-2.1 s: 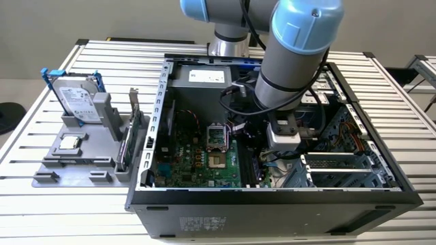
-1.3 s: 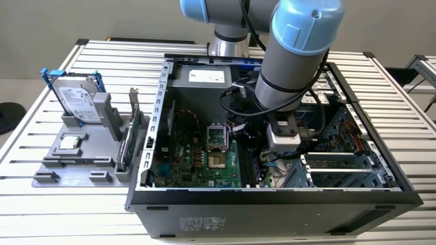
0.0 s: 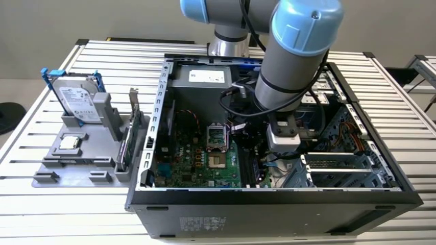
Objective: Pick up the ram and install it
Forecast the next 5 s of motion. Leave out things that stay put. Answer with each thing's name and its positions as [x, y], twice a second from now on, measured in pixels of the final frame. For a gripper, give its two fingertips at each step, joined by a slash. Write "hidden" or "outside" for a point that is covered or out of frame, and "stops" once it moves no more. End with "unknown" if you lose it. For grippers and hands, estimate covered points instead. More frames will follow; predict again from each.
gripper: [237, 151]/[274, 152] [237, 152]/[274, 152] [237, 152]/[274, 152] [254, 155]/[254, 155] stops

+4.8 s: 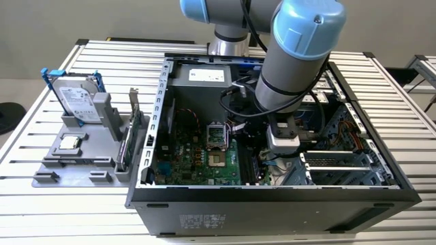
gripper: [254, 153]/[254, 153] [254, 153]/[254, 153] [254, 154]/[254, 154] [254, 153]/[254, 153] [254, 152]/[254, 152] [254, 152]/[254, 152] [254, 152]/[254, 152] [253, 152]/[253, 152] [253, 153]/[253, 153] [253, 153]/[253, 153] [236, 150]/[273, 150]

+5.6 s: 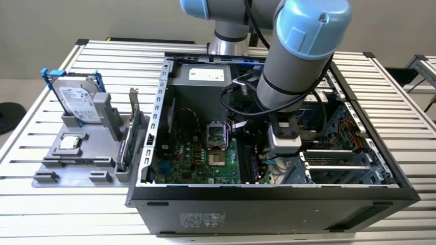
gripper: [237, 148]/[274, 148] [238, 142]/[277, 143] [256, 145]/[256, 145] stops

